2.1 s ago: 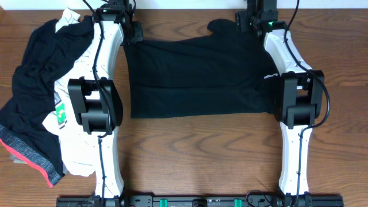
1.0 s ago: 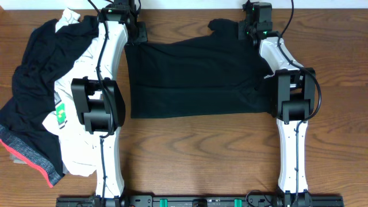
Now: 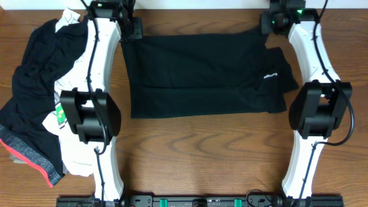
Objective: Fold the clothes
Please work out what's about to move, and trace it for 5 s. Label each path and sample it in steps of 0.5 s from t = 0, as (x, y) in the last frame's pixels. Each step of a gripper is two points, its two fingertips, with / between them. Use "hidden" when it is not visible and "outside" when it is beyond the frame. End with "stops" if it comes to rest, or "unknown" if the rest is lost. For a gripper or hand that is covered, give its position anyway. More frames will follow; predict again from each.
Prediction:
black polo shirt: (207, 75) (210, 81) (213, 86) (214, 89) (214, 89) (214, 89) (210, 89) (201, 89) (195, 90) (206, 89) (214, 88)
robot's left gripper: (130, 35)/(131, 35) (129, 54)/(130, 54) (133, 74)/(134, 74) (119, 77)/(145, 78) (117, 80)/(140, 75) (129, 104)/(150, 98) (137, 103)/(147, 101) (140, 103)/(140, 103) (114, 94)/(115, 94) (147, 85)/(148, 85) (176, 86)/(177, 86)
robot's right gripper: (266, 26)/(266, 26) (266, 49)/(266, 49) (272, 62)/(272, 62) (264, 62)/(282, 62) (264, 53)/(285, 50) (265, 50)/(291, 45) (265, 49)/(291, 44) stops

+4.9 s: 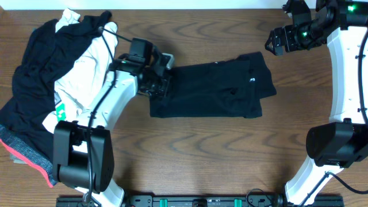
robot's left gripper: (172, 87)/(173, 87) (182, 88)/(183, 88) (182, 84)/(203, 94) (147, 57)/(172, 58) (97, 63)/(121, 52) (97, 69)/(121, 57) (96, 69)/(121, 57) (96, 69)/(120, 57) (96, 69)/(120, 57) (108, 76)/(134, 69) (111, 80)/(136, 73)
robot's right gripper: (266, 47)/(292, 42) (266, 48)/(292, 43) (266, 47)/(292, 42) (259, 40)/(282, 34) (187, 76)/(201, 56) (164, 91)/(170, 73) (171, 84)/(172, 82) (188, 63)/(188, 63) (197, 65)/(219, 55) (241, 64)/(267, 64) (249, 82)/(271, 84)

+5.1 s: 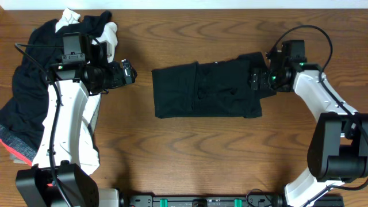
black polo shirt: (215, 88) (215, 88) (214, 87) (220, 85) (226, 82) (229, 80) (221, 81) stops
robot's left gripper: (111, 79)/(136, 73) (111, 78)/(136, 73) (111, 78)/(136, 72) (111, 78)/(136, 72) (111, 78)/(136, 72) (111, 78)/(136, 72) (111, 78)/(136, 72) (110, 78)/(136, 72) (110, 75)/(135, 70) (109, 75)/(134, 69) (108, 72)/(133, 67)
robot's right gripper: (249, 80)/(271, 82) (248, 78)/(268, 80) (251, 79)/(257, 79) (267, 76)/(267, 76) (285, 65)/(285, 65) (225, 62)/(225, 62) (192, 74)/(211, 66) (188, 66)/(211, 57) (202, 78)/(224, 72) (206, 71)/(206, 71) (178, 89)/(199, 77)

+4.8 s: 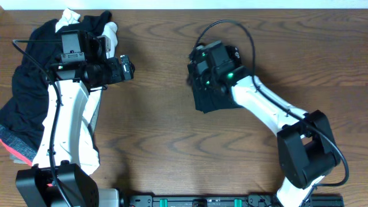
black polo shirt: (220, 79) (220, 79) (219, 79) (215, 80) (215, 80) (215, 80) (222, 70) (252, 63) (315, 64) (333, 57) (322, 45)
robot's right gripper: (185, 84)/(198, 78) (194, 66)/(218, 56) (199, 85)/(199, 85) (194, 85)/(201, 81) (231, 62)/(252, 61) (231, 74)/(243, 74) (232, 69)/(232, 69) (277, 60)/(277, 60) (340, 77)/(340, 77) (353, 75)/(353, 76) (325, 59)/(325, 60)

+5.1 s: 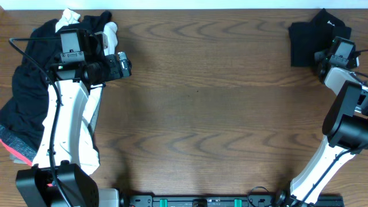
robot's right gripper: (325, 60)/(325, 60) (323, 56)/(324, 58) (316, 46)/(326, 63) (327, 41)/(341, 64) (303, 32)/(330, 36) (243, 64)/(268, 53) (239, 77)/(263, 65) (273, 63)/(312, 50) (277, 90)/(315, 83) (267, 112)/(299, 107) (266, 117)/(297, 113)

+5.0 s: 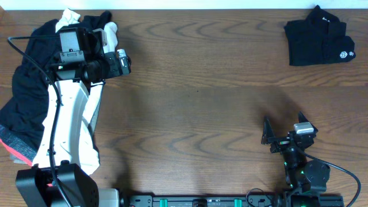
robot's left gripper: (103, 65)/(130, 60) (103, 65)/(130, 60) (102, 66)/(129, 61) (84, 51)/(116, 48) (90, 93)/(122, 92) (97, 106)/(129, 108) (97, 108)/(129, 110) (102, 115)/(131, 116) stops

